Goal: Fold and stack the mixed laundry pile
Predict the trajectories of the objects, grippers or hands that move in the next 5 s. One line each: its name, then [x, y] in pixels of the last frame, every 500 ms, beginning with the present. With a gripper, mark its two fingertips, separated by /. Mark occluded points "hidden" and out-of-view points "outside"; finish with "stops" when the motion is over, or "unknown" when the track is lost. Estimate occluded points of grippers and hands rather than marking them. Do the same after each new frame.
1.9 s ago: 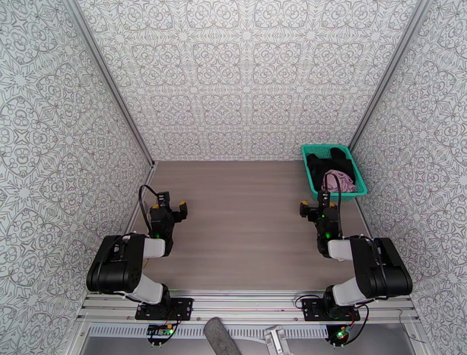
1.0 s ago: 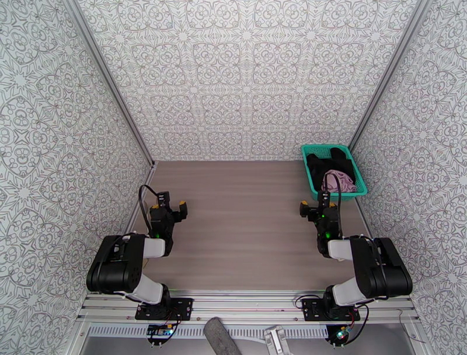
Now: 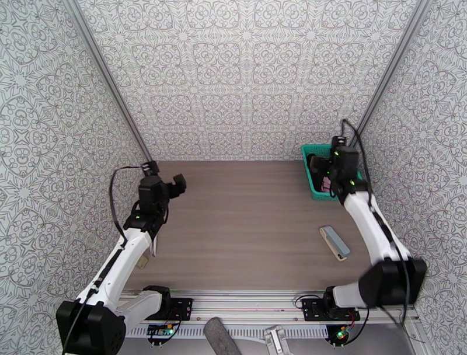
pink shirt: [339, 182] [339, 182] [339, 182] [339, 182] [339, 182] [339, 176] [317, 171] [256, 184] [246, 215] [248, 223] [248, 223]
left gripper: [151, 179]/[180, 175] [175, 189]/[204, 189] [182, 194]/[209, 195] [185, 195]/[212, 196] [188, 195]/[215, 196] [190, 194]/[218, 195] [185, 194]/[215, 194] [173, 194]/[205, 194] [174, 197]/[206, 197] [194, 235]/[218, 235] [203, 245]/[224, 247]
right gripper: [312, 159]/[340, 159] [306, 175]/[326, 175] [320, 174]/[337, 176] [327, 173]/[340, 177] [332, 173]/[339, 176] [339, 157]/[342, 157] [327, 131]/[329, 128] [278, 126]/[280, 122] [280, 193]/[282, 190] [285, 208]/[287, 206] [286, 208]/[288, 206]

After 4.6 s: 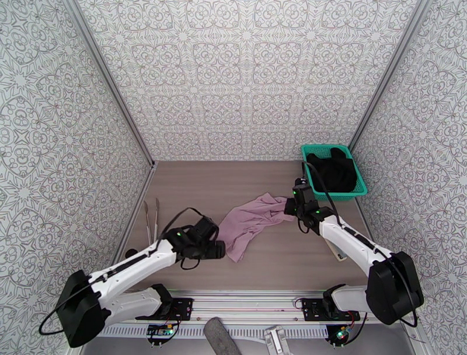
left gripper: [198, 244]/[221, 245] [204, 245]/[224, 248] [209, 247]/[228, 251] [213, 247]/[226, 251] [217, 241]/[221, 242] [215, 230]/[218, 230] [210, 226]/[213, 227] [209, 226]/[212, 227] [206, 223]/[209, 224] [204, 221]/[207, 222] [202, 221]/[205, 221]
right gripper: [285, 208]/[287, 206] [286, 208]/[288, 206] [286, 208]/[289, 206] [287, 208]/[289, 206] [289, 209]/[291, 207] [293, 215]/[299, 214] [287, 227]/[300, 227] [270, 242]/[286, 238] [291, 238]/[305, 236] [290, 240]/[304, 240] [291, 244]/[296, 244]

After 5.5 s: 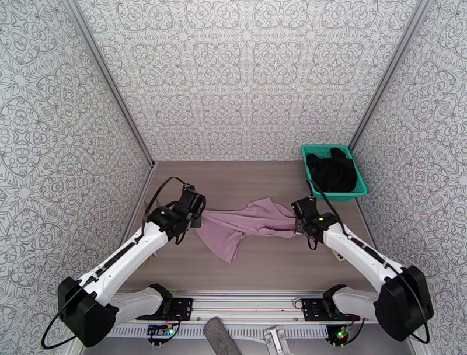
pink shirt: [243, 226] [244, 228] [245, 230] [243, 232] [230, 232] [222, 229] [221, 229] [221, 229] [221, 228] [218, 213] [226, 215]
left gripper: [198, 215]/[201, 215] [197, 217]/[199, 217] [195, 219]/[198, 219] [191, 219]/[194, 220] [180, 211]/[183, 211] [176, 205]/[179, 205] [176, 204]/[179, 204] [177, 204]/[180, 204] [176, 203]/[179, 203] [155, 181]/[157, 182] [133, 175]/[135, 177]
right gripper: [296, 230]/[298, 230] [292, 239]/[295, 239] [289, 248]/[292, 248] [283, 257]/[288, 258] [266, 247]/[277, 252] [259, 263]/[268, 253] [258, 269]/[265, 257] [258, 267]/[262, 262] [258, 257]/[260, 255] [276, 212]/[278, 210] [312, 199]/[315, 196]

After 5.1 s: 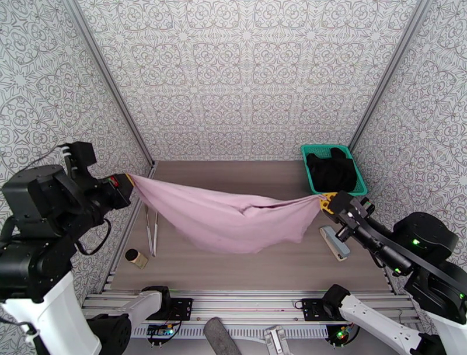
pink shirt: [228, 217] [233, 222] [239, 227] [247, 207] [247, 211] [246, 250] [245, 229] [248, 218] stops
left gripper: [128, 175]/[131, 177] [153, 180]/[155, 181] [177, 185]/[180, 186] [192, 172]/[195, 173] [168, 178]/[171, 178] [180, 191]/[182, 191] [201, 194]/[204, 194] [198, 191]/[209, 188] [186, 175]/[205, 172] [184, 198]/[202, 192] [191, 252]/[206, 240]
right gripper: [320, 199]/[323, 196] [311, 198]/[314, 195] [302, 197]/[305, 194] [302, 189]/[304, 187] [317, 192]/[319, 189] [308, 197]/[310, 195] [295, 196]/[298, 196] [293, 189]/[298, 188] [297, 180]/[315, 179] [293, 189]/[312, 186] [280, 213]/[297, 205]

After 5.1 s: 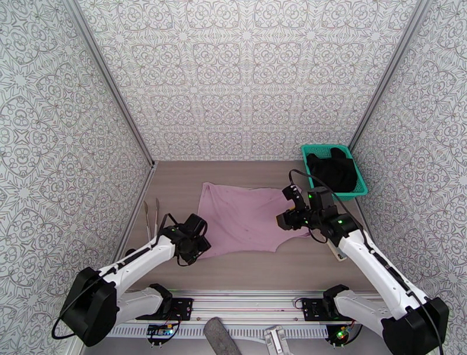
left gripper: [193, 263]/[207, 250] [192, 264]/[206, 251] [190, 263]/[202, 250] [192, 260]/[200, 252] [195, 258]/[198, 256] [189, 251]/[192, 249] [188, 250]/[190, 248] [188, 250]/[190, 247] [188, 248]/[191, 245] [189, 240]/[192, 238] [190, 232]/[192, 230]
right gripper: [278, 218]/[294, 209] [276, 220]/[292, 211] [276, 220]/[292, 211] [276, 220]/[292, 211] [276, 220]/[292, 211] [262, 244]/[276, 233] [255, 263]/[267, 250] [257, 258]/[266, 250] [260, 254]/[263, 251] [261, 247]/[263, 244] [261, 240]/[264, 237]

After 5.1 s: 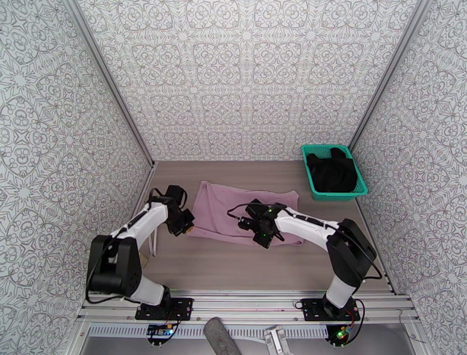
left gripper: [190, 231]/[193, 229] [193, 225]/[196, 222] [188, 225]/[201, 215] [188, 224]/[193, 220] [194, 232]/[198, 229] [195, 231]/[199, 228] [197, 228]/[200, 225] [196, 223]/[200, 220] [195, 216]/[198, 213] [196, 219]/[199, 217] [198, 232]/[201, 229]
right gripper: [261, 238]/[264, 236] [264, 235]/[266, 232] [266, 238]/[267, 227] [261, 225]/[274, 218] [262, 234]/[275, 227] [262, 236]/[275, 231] [262, 237]/[275, 231] [262, 239]/[275, 233] [263, 241]/[276, 236] [264, 243]/[275, 238] [264, 243]/[273, 239]

